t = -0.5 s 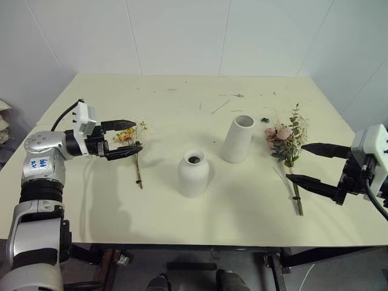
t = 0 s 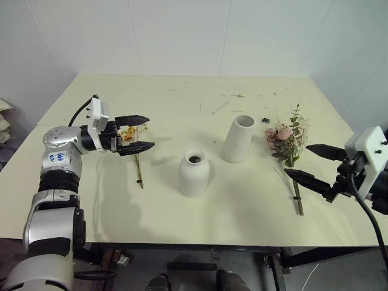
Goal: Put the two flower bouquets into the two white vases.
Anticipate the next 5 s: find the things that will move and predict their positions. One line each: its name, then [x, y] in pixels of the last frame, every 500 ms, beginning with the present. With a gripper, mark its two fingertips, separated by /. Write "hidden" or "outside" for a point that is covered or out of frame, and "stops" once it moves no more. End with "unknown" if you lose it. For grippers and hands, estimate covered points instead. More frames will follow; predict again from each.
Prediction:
pink rose bouquet: [289, 147] [289, 146] [288, 145] [287, 137] [266, 75] [246, 23] [242, 40] [239, 58] [230, 76] [233, 76] [235, 77]
left gripper: [150, 119]/[155, 144] [145, 119]/[151, 144] [141, 119]/[146, 144] [139, 119]/[143, 144] [144, 117]/[148, 143] [147, 116]/[152, 142] [148, 117]/[152, 143] [148, 118]/[152, 144] [149, 117]/[154, 143] [142, 113]/[153, 135] [127, 126]/[147, 138]
right gripper: [306, 147]/[284, 170] [301, 153]/[286, 168] [297, 159]/[288, 167] [293, 155]/[290, 158] [271, 100]/[263, 103] [249, 54]/[236, 56] [246, 69]/[232, 73] [244, 85]/[228, 91] [246, 98]/[226, 112] [254, 124]/[237, 149] [264, 150]/[256, 181]

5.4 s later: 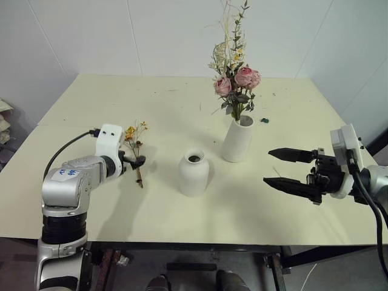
yellow dried flower bouquet: [135, 148] [135, 148] [138, 148] [151, 132] [152, 56] [177, 24] [213, 56] [218, 65] [223, 86] [215, 121] [208, 140]
thin yellow flower sprig: [139, 141] [139, 141] [143, 140] [158, 122] [161, 42] [183, 15] [221, 49] [226, 68] [233, 90] [229, 151] [218, 184]
left gripper: [123, 154]/[145, 158] [124, 168]/[146, 171] [131, 162]/[148, 163] [143, 149]/[147, 150] [147, 90]/[152, 91] [181, 66]/[184, 69] [209, 102]/[212, 105] [208, 111]/[210, 115] [208, 126]/[210, 129] [205, 135]/[208, 147] [187, 115]/[193, 139]
right gripper: [268, 153]/[263, 179] [261, 152]/[257, 178] [261, 151]/[255, 177] [264, 148]/[256, 174] [267, 147]/[258, 172] [267, 156]/[258, 183] [270, 159]/[258, 187] [271, 159]/[258, 186] [271, 162]/[258, 187] [274, 162]/[260, 188] [279, 160]/[265, 186]

